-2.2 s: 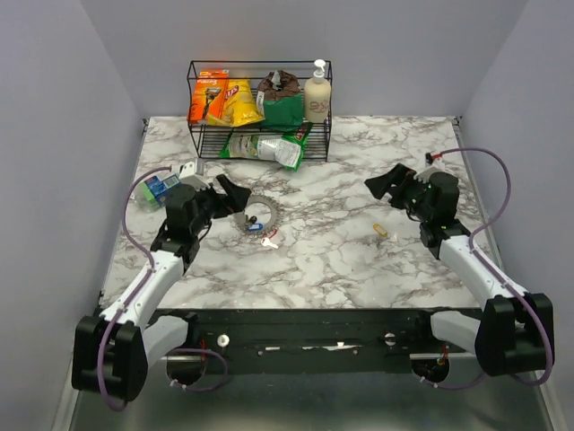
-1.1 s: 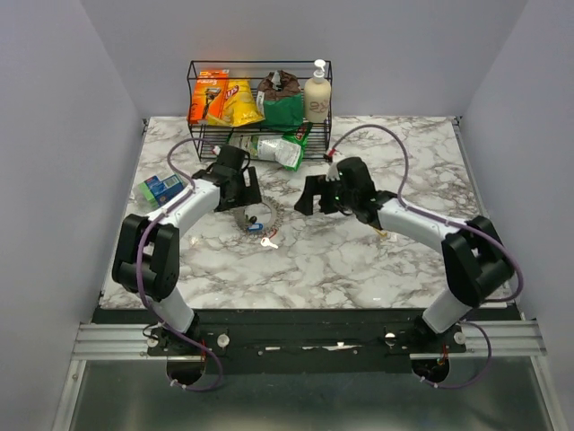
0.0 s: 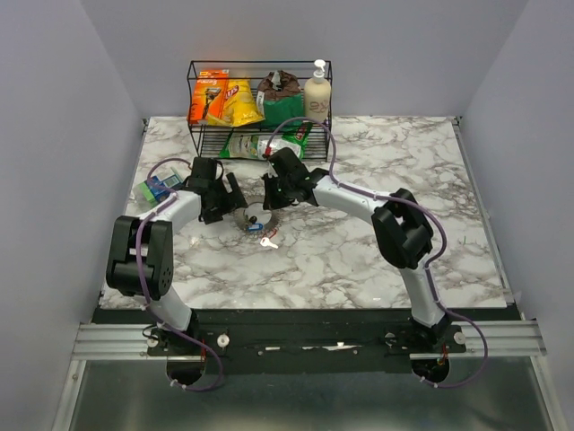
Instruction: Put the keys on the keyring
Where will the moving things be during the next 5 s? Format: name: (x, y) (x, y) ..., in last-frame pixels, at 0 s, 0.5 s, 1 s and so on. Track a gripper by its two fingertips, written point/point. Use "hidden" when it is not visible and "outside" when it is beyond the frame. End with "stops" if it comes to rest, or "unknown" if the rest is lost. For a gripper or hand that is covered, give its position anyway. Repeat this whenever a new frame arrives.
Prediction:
large metal keyring with tagged keys: (257, 216) (258, 216) (262, 218) (273, 220) (282, 221) (283, 221) (283, 221) (283, 221) (286, 221) (292, 221) (298, 222)
robot's left gripper: (223, 217)/(246, 205) (230, 213)/(252, 201) (239, 212)/(260, 201) (254, 210)/(277, 201) (264, 206)/(286, 198) (262, 194)/(286, 188) (256, 193)/(281, 188) (252, 213)/(277, 207) (255, 218)/(279, 212) (264, 216)/(287, 209) (277, 208)/(300, 201)
robot's right gripper: (264, 208)/(264, 208) (268, 216)/(268, 216) (270, 220)/(270, 220) (281, 228)/(281, 228) (291, 228)/(291, 228) (294, 218)/(294, 218) (298, 211)/(298, 211) (296, 210)/(296, 210) (292, 212)/(292, 212) (301, 215)/(301, 215) (312, 220)/(312, 220)

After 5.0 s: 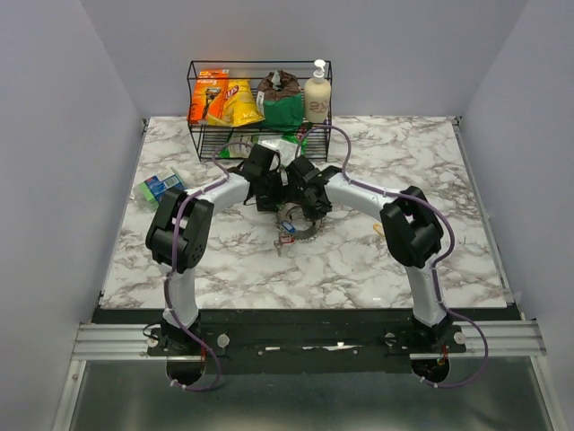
robot's left gripper: (279, 209)/(302, 202) (280, 205)/(303, 200) (258, 206)/(283, 204) (259, 207)/(281, 208) (272, 213)/(294, 216) (277, 215)/(298, 218) stops
robot's right gripper: (313, 221)/(313, 221) (317, 221)/(317, 221) (322, 207)/(322, 207) (325, 203)/(325, 203) (323, 221)/(332, 220) (318, 240)/(338, 238) (317, 235)/(328, 235) (318, 235)/(325, 235) (318, 241)/(323, 241) (317, 237)/(321, 237) (318, 235)/(318, 235)

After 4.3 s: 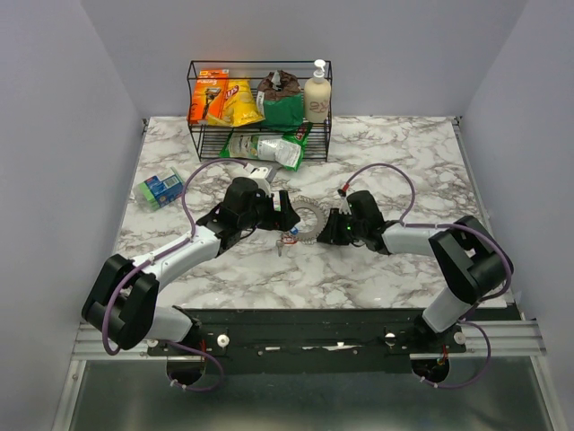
large metal keyring with tagged keys: (303, 220) (303, 217) (303, 214) (304, 216) (307, 222) (309, 228) (308, 237) (309, 244) (311, 247) stops
robot's left gripper: (277, 214)/(299, 218) (277, 215)/(299, 218) (275, 212)/(298, 217) (271, 197)/(295, 203) (275, 190)/(299, 200) (288, 193)/(306, 209) (298, 206)/(307, 228) (305, 210)/(309, 228) (317, 218)/(319, 232) (318, 225)/(318, 225) (319, 226)/(319, 226)
robot's right gripper: (317, 239)/(321, 239) (318, 235)/(318, 235) (318, 227)/(318, 227) (322, 219)/(322, 219) (321, 212)/(321, 212) (317, 212)/(317, 212) (314, 220)/(314, 220) (315, 224)/(315, 224) (316, 225)/(316, 225) stops

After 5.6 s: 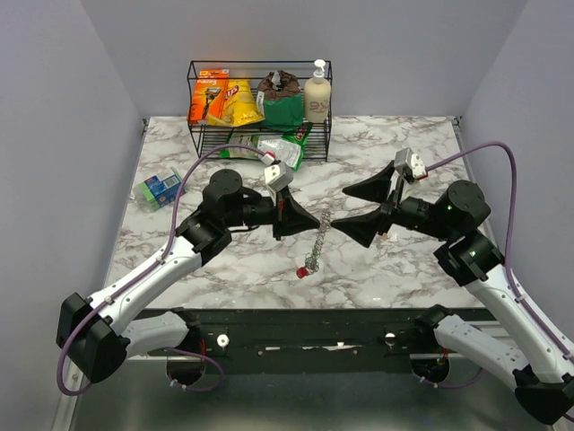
large metal keyring with tagged keys: (317, 242) (317, 243) (316, 246) (312, 254) (310, 248) (311, 244) (317, 250) stops
robot's left gripper: (320, 223)/(320, 223) (320, 220)/(320, 220) (318, 225)/(318, 225) (312, 237)/(312, 237) (314, 235)/(314, 235) (310, 217)/(310, 217) (312, 230)/(312, 230) stops
robot's right gripper: (332, 219)/(342, 189) (332, 226)/(339, 194) (330, 244)/(328, 211) (334, 254)/(327, 218) (330, 252)/(324, 218) (317, 243)/(321, 219) (322, 232)/(326, 213) (321, 237)/(324, 222) (326, 242)/(329, 231) (323, 245)/(327, 237) (321, 238)/(326, 229)

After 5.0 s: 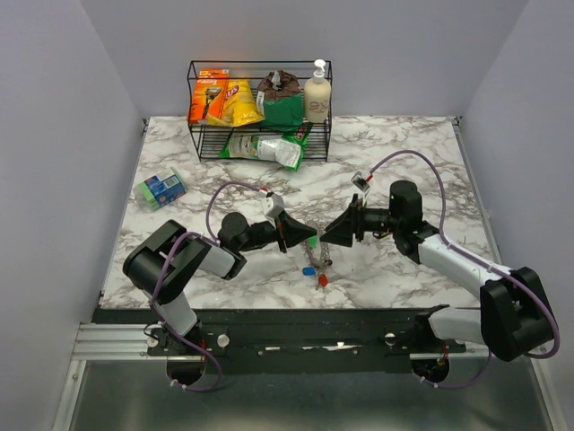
robot's left gripper: (316, 231)/(316, 231) (314, 234)/(314, 234) (312, 235)/(312, 235) (313, 234)/(313, 234) (313, 234)/(313, 234) (313, 236)/(313, 236) (314, 235)/(314, 235) (314, 235)/(314, 235) (316, 240)/(316, 240) stops
robot's right gripper: (321, 237)/(326, 229) (318, 231)/(323, 223) (325, 233)/(330, 218) (323, 246)/(327, 232) (317, 250)/(323, 240) (316, 244)/(322, 234) (320, 246)/(327, 234) (319, 255)/(323, 242) (317, 247)/(322, 237) (316, 244)/(320, 235) (318, 251)/(320, 244)

